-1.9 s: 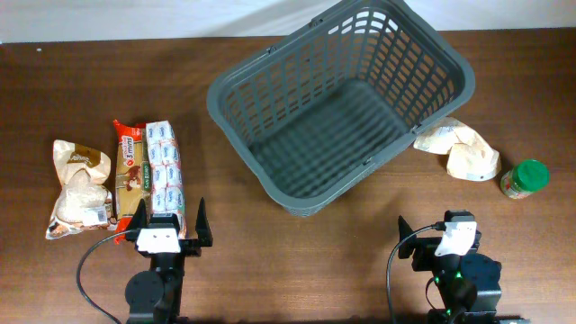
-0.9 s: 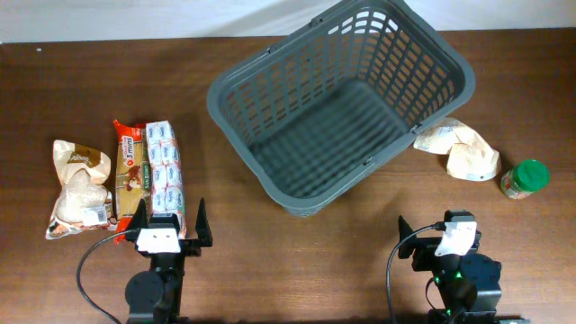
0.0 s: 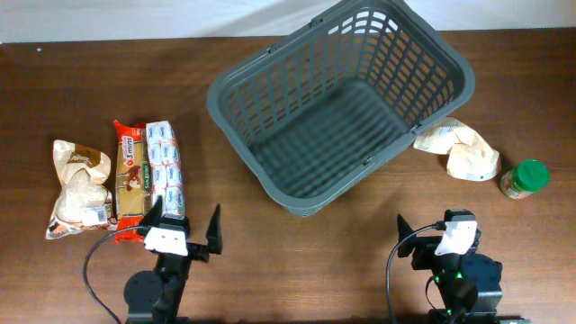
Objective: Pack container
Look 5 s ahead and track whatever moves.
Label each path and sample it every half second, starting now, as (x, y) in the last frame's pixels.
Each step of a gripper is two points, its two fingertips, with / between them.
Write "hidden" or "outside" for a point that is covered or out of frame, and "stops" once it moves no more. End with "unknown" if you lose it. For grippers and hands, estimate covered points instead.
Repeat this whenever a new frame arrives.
grey plastic basket: (340, 105) (340, 105) (340, 105) (340, 105) (340, 105) (340, 105) (341, 102) (343, 95) (350, 92) stops
robot's left gripper: (166, 199)/(213, 205) (139, 206)/(196, 212) (115, 168)/(179, 170) (182, 155)/(184, 155) (245, 198)/(245, 198) (306, 214)/(306, 214) (324, 220)/(324, 220) (305, 198)/(305, 198) (275, 177)/(275, 177) (262, 182)/(262, 182) (180, 165)/(201, 177)
robot's right gripper: (403, 218)/(447, 214) (403, 215)/(450, 204) (443, 161)/(506, 142) (446, 106)/(472, 102) (430, 79)/(430, 79) (420, 83)/(420, 83) (427, 98)/(427, 98) (429, 114)/(429, 114) (430, 131)/(430, 131) (434, 90)/(434, 90) (523, 63)/(523, 63)

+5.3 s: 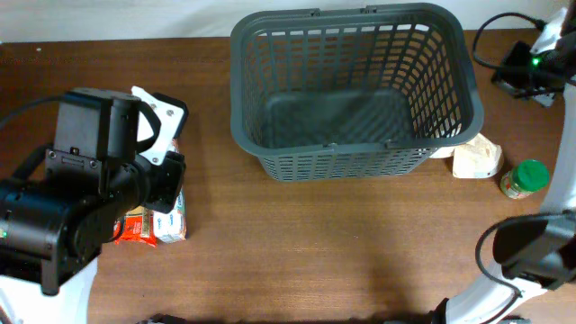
grey plastic basket: (355, 91) (340, 91) (325, 90) (310, 90) stops
white and blue tissue multipack: (166, 181) (166, 181) (166, 181) (166, 181) (166, 181) (166, 181) (168, 182) (172, 184) (127, 87) (159, 4) (340, 18)
robot's left gripper: (155, 157)/(178, 165) (154, 156)/(177, 164) (148, 160)/(174, 167) (82, 161)/(137, 156) (109, 135)/(161, 130) (139, 156)/(182, 151) (170, 165)/(188, 161) (176, 164)/(178, 164) (112, 63)/(115, 62) outside (309, 27)/(309, 31)
robot's right gripper: (496, 80)/(496, 80) (464, 77)/(464, 77) (427, 77)/(427, 77) (516, 83)/(516, 83) outside outside stops

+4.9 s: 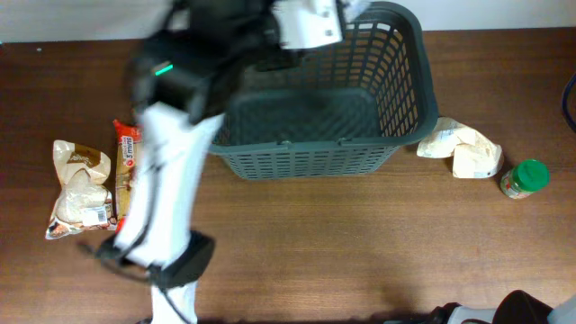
white and blue tissue multipack: (347, 7) (314, 60) (295, 94) (296, 100) (297, 106) stops
red-ended spaghetti packet: (134, 183) (134, 183) (134, 183) (134, 183) (134, 183) (135, 182) (137, 182) (140, 181) (131, 150) (116, 97) (181, 55)
robot's left gripper: (298, 9)/(299, 13) (316, 76)/(316, 79) (313, 74)/(317, 109) (218, 23)/(271, 65) (87, 101)/(145, 95) (114, 169)/(158, 165) (120, 187)/(162, 181) (125, 191)/(165, 185) (141, 189)/(142, 189) (107, 105)/(109, 105) (194, 35)/(196, 37)

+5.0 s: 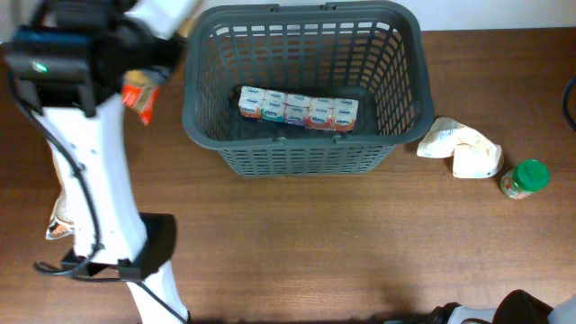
red-ended spaghetti packet: (159, 59) (306, 65) (302, 116) (303, 131) stops
beige and brown food pouch: (81, 190) (81, 190) (81, 190) (81, 190) (81, 190) (81, 190) (82, 192) (83, 197) (78, 195) (79, 189) (87, 178)
robot's left gripper: (181, 34)/(183, 36) (299, 59)/(299, 62) (297, 126)/(297, 128) (269, 66)/(285, 112) (17, 82)/(88, 81) (47, 161)/(93, 144) (63, 181)/(106, 167) (71, 199)/(113, 187) (91, 199)/(97, 197) (96, 199)/(96, 199) (101, 184)/(101, 184)

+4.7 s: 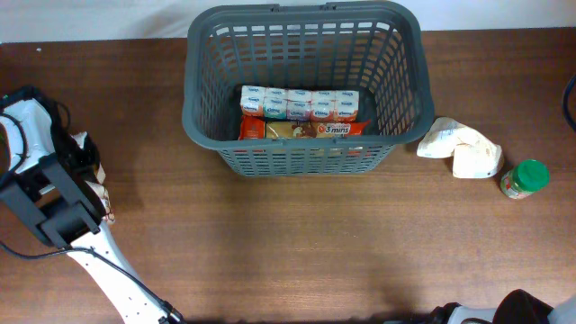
beige and brown food pouch: (81, 186) (92, 170) (89, 125) (118, 66) (222, 50) (336, 91) (351, 133) stops
robot's left gripper: (98, 189)/(98, 189) (110, 177)/(110, 177) (109, 117)/(109, 117) (112, 30)/(112, 30) (269, 25)/(269, 25) (331, 74)/(333, 96) (292, 39)/(319, 84) (64, 35)/(130, 43) (68, 101)/(119, 93) (95, 139)/(141, 130) (95, 140)/(141, 130)
robot's right gripper: outside outside outside outside outside outside outside outside outside (567, 97)/outside (526, 132)/(558, 158)

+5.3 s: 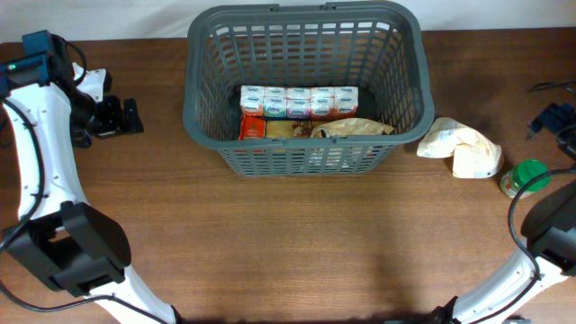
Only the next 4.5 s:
green-lidded jar: (525, 179) (525, 179) (525, 179) (525, 179) (525, 179) (523, 183) (541, 155) (505, 80) (401, 53) (320, 86)
robot's right gripper: (530, 139)/(565, 167) (525, 162)/(560, 193) (521, 158)/(554, 190) (509, 168)/(540, 199) (501, 177)/(529, 204) (503, 180)/(521, 198) (509, 168)/(527, 188) (502, 58)/(530, 73) (352, 61)/(380, 56) (312, 101)/(336, 96)

